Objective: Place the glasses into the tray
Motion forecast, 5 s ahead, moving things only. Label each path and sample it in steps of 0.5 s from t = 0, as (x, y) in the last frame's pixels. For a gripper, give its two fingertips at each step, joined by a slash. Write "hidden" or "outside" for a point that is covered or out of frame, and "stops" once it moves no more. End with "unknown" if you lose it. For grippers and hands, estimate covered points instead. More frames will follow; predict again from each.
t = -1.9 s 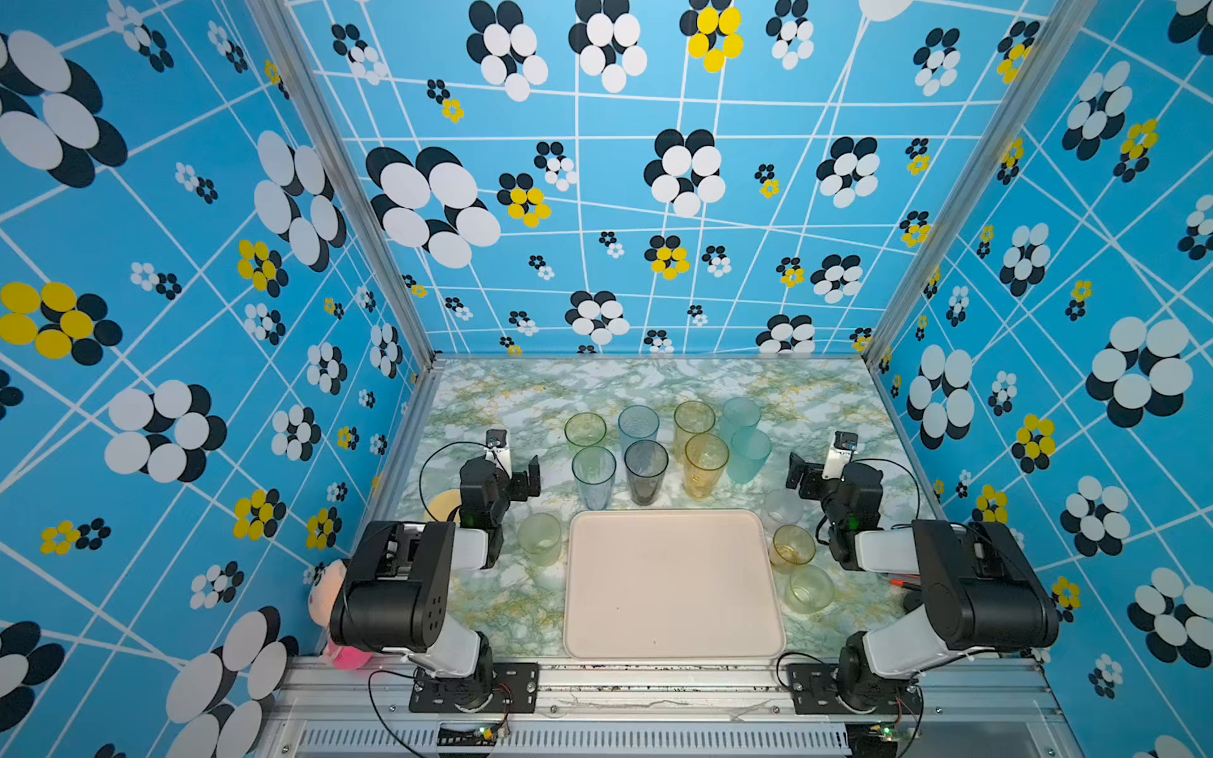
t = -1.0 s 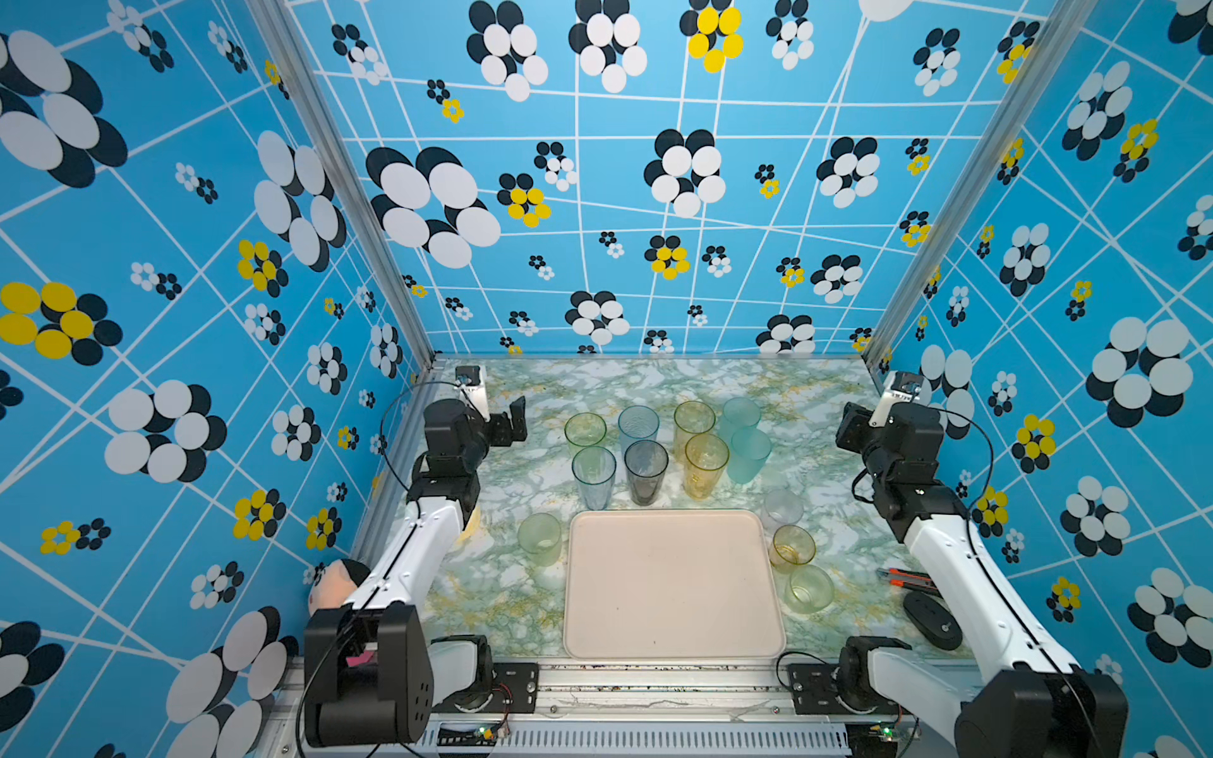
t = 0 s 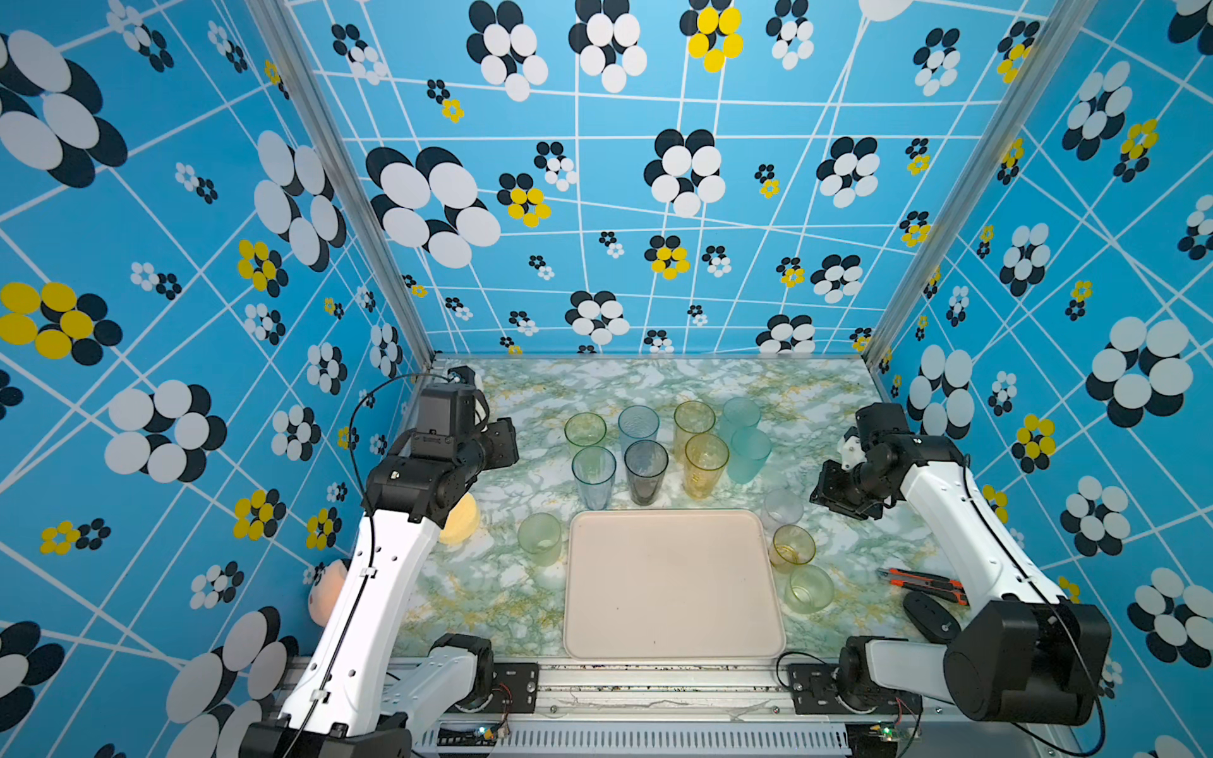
small clear glass: (781, 510) (781, 510) (781, 510) (777, 501) (749, 482) (669, 515) (615, 531) (600, 531) stops
robot's left gripper: (481, 437)/(514, 431) (497, 437)/(530, 434) (497, 438)/(529, 436) (499, 438)/(531, 436) (499, 435)/(531, 434) (504, 438)/(538, 438) (500, 462)/(532, 461) (494, 469)/(527, 467) (493, 472)/(526, 470) (507, 493)/(540, 493) (512, 482)/(545, 482)
robot's right gripper: (812, 499)/(829, 506) (798, 503)/(812, 508) (797, 503)/(807, 506) (797, 501)/(797, 502) (804, 461)/(804, 461) (673, 516)/(673, 516) (631, 519)/(632, 519) (610, 518)/(612, 517) (610, 513)/(622, 505) (800, 514)/(815, 516) (810, 549)/(822, 553)

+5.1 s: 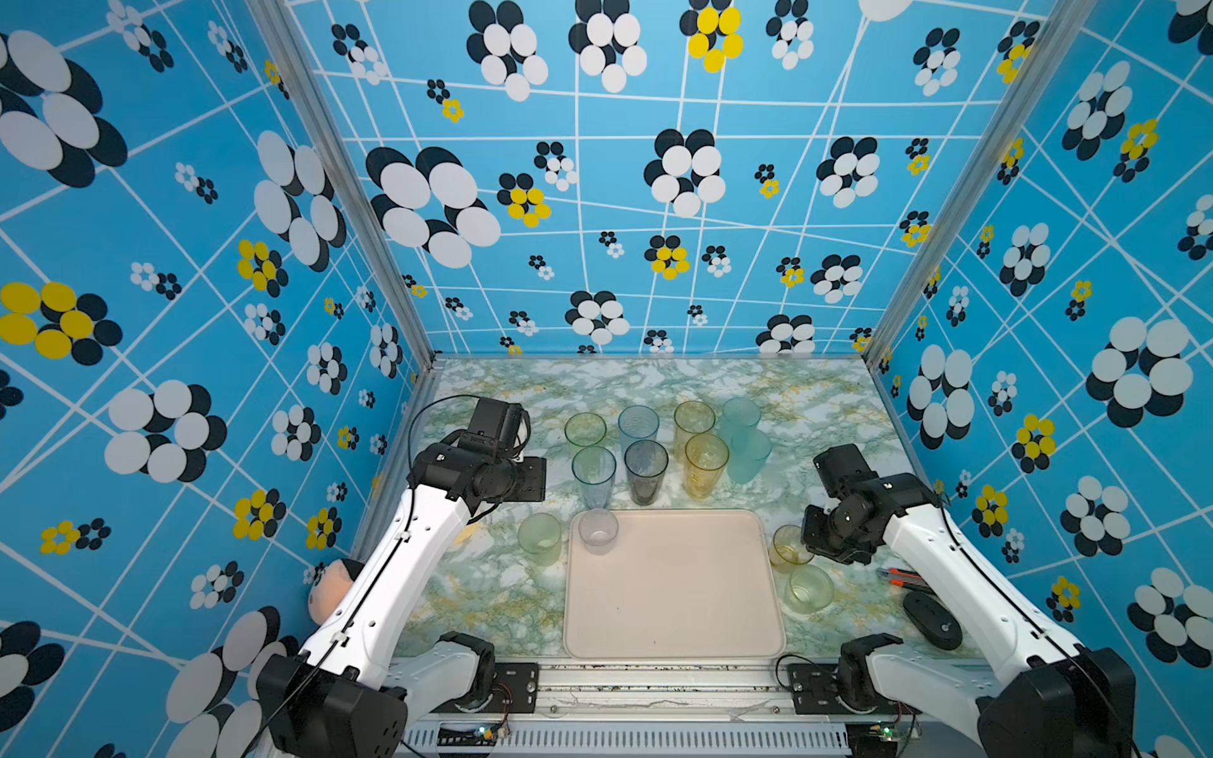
small amber glass: (790, 548) (790, 548) (792, 532) (699, 521) (661, 525) (648, 532) stops
robot's right gripper: (810, 547)/(821, 551) (809, 548)/(818, 551) (813, 536)/(813, 536) (720, 514)/(720, 514) (679, 517)/(679, 517) (665, 523)/(665, 523) (670, 513)/(681, 510) (826, 555)/(840, 558) (830, 601)/(845, 606) (827, 608)/(838, 612) (821, 598)/(830, 602)

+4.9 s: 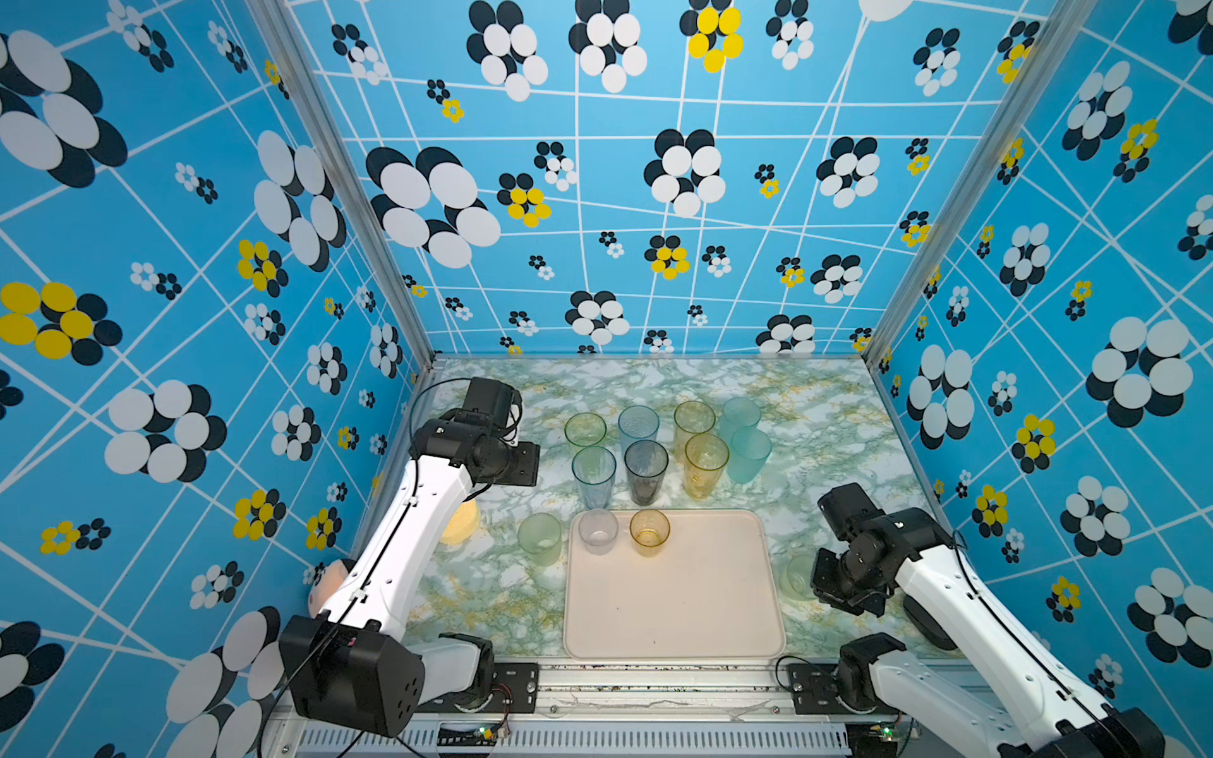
small pale green glass: (802, 574) (795, 560) (796, 559) (795, 561) (795, 547) (783, 532) (761, 524) (746, 523) stops
robot's left gripper: (504, 468)/(536, 470) (504, 468)/(536, 469) (505, 468)/(536, 469) (504, 468)/(535, 469) (503, 468)/(535, 469) (497, 474)/(529, 475) (489, 504)/(523, 502) (489, 519)/(524, 514) (491, 527)/(526, 521) (503, 543)/(527, 538) (516, 531)/(529, 527)
robot's right gripper: (822, 599)/(831, 603) (814, 578)/(824, 583) (816, 559)/(826, 563) (815, 566)/(825, 570) (815, 567)/(815, 568) (800, 524)/(800, 524) (780, 525)/(780, 525) (765, 522)/(765, 522) (759, 520)/(776, 521) (770, 475)/(790, 477) (774, 483)/(794, 484)

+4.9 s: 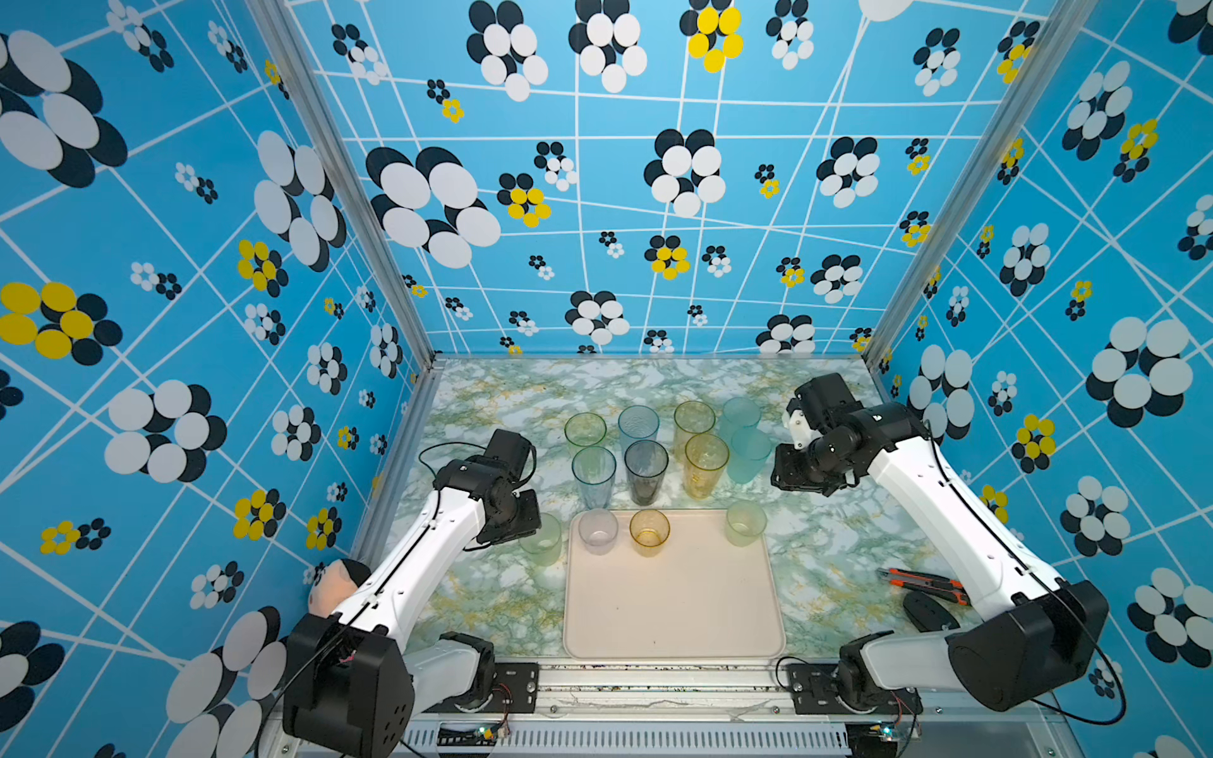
small pale green glass: (542, 538) (543, 534) (552, 495) (643, 498) (699, 515) stops
robot's left gripper: (514, 532)/(529, 528) (522, 530)/(525, 530) (519, 504)/(521, 503) (634, 475)/(635, 476) (686, 497)/(687, 498) (689, 505)/(691, 506) (691, 500)/(693, 502) (684, 497)/(692, 505) (683, 476)/(696, 487) (601, 428)/(618, 430) (555, 429)/(572, 428)
robot's right gripper: (773, 482)/(792, 483) (779, 487)/(798, 489) (782, 486)/(800, 488) (794, 482)/(811, 485) (793, 486)/(810, 489) (794, 487)/(811, 491) (794, 490)/(811, 494) (793, 487)/(810, 491) (786, 472)/(803, 477) (771, 436)/(785, 439) (763, 431)/(775, 433)

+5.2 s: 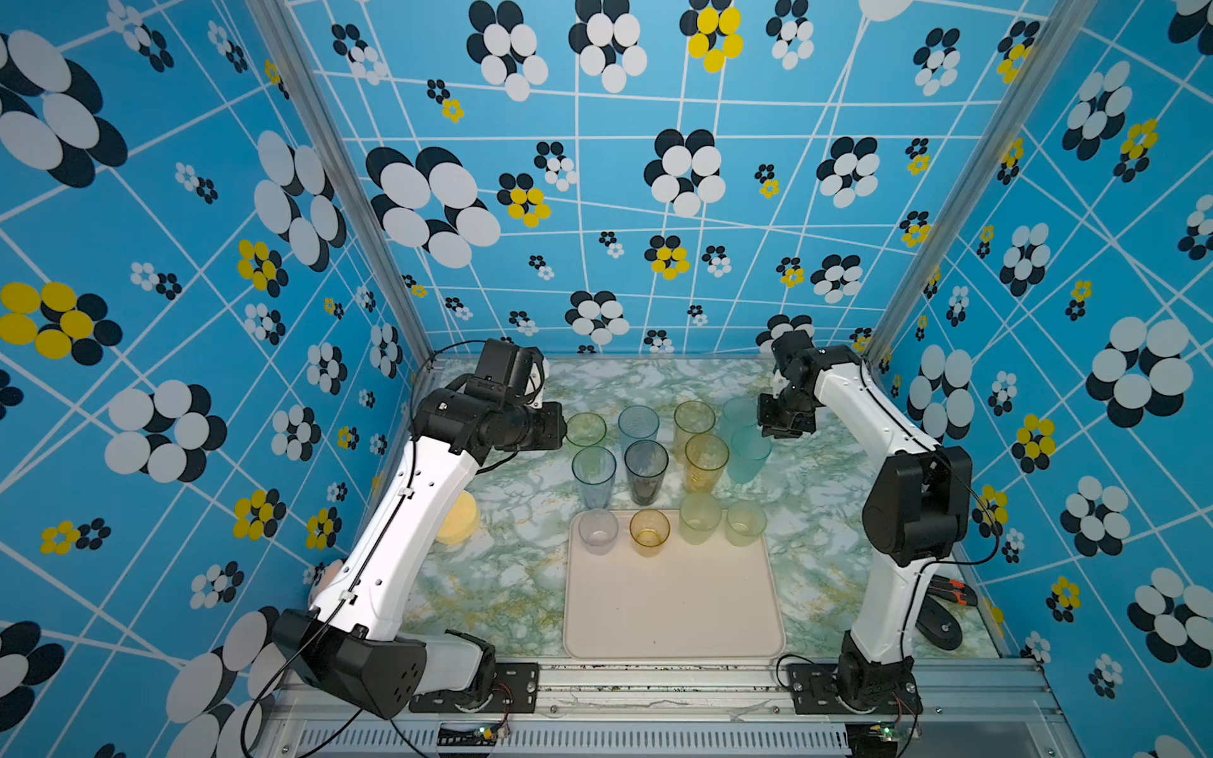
tall teal glass: (747, 455) (747, 455) (757, 453) (787, 465) (777, 554) (758, 565) stops
robot's right gripper: (764, 434)/(774, 436) (766, 443)/(770, 444) (779, 445)/(779, 445) (811, 461)/(811, 461) (809, 562)/(809, 562) (783, 561)/(783, 561) (775, 557)/(776, 557) (773, 538)/(787, 539) (765, 449)/(779, 452) (754, 404)/(766, 407) (756, 402)/(766, 404)

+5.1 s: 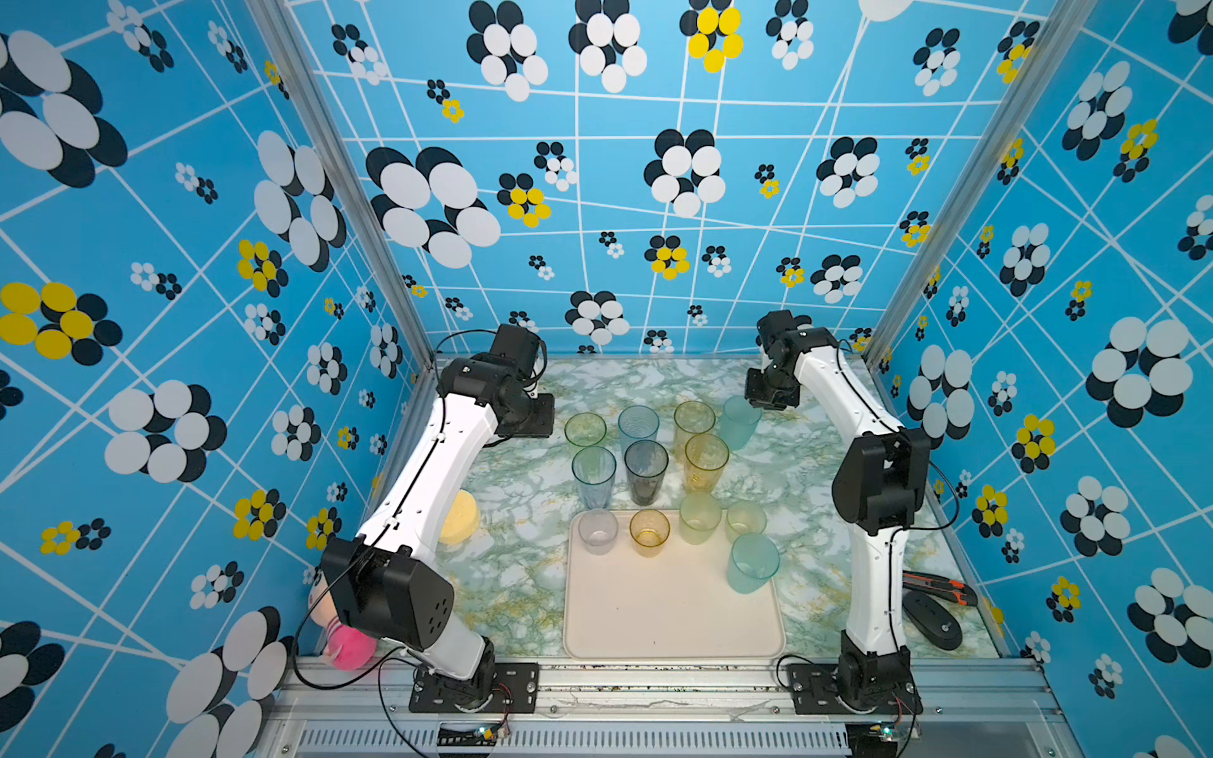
tall teal glass: (737, 423) (751, 428) (777, 434) (768, 543) (788, 625) (775, 621) (762, 618) stops
robot's right gripper: (755, 404)/(764, 406) (763, 417)/(764, 417) (814, 414)/(815, 414) (800, 544)/(801, 544) (825, 617)/(825, 617) (813, 608)/(813, 608) (787, 608)/(788, 608) (786, 610)/(786, 610) (784, 610)/(794, 608) (781, 566)/(800, 564) (763, 515)/(783, 514)

